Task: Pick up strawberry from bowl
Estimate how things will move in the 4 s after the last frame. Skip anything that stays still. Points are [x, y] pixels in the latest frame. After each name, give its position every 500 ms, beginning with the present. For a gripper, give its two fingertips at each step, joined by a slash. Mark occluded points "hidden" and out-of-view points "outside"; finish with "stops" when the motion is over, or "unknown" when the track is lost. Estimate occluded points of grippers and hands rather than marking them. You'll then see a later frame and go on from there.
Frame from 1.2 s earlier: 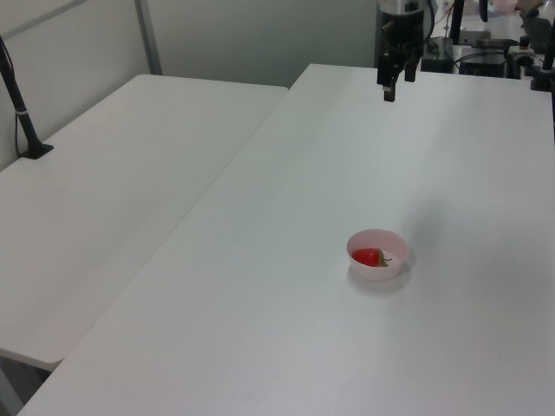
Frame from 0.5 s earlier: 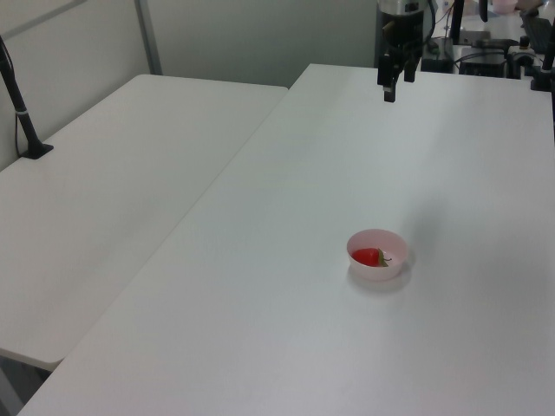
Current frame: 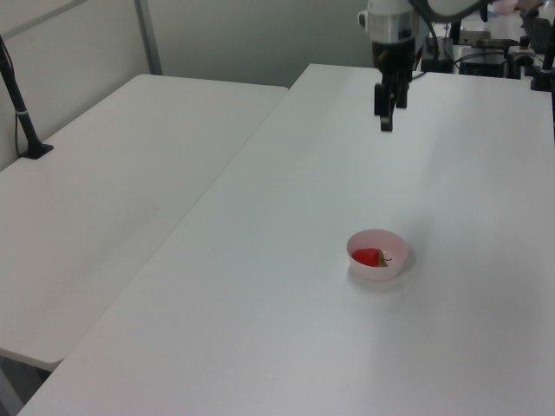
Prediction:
red strawberry: [369, 257] [369, 257] [369, 257] [369, 257] [371, 253] [378, 211] [376, 183] [371, 167] [373, 172]
gripper: [401, 109]/[387, 131] [394, 170]/[380, 192] [386, 218]/[371, 236] [383, 243]/[368, 261] [379, 251]/[367, 265] [392, 214]/[384, 226] [378, 162]/[375, 173] [377, 166]/[374, 177] [381, 139]/[373, 162]

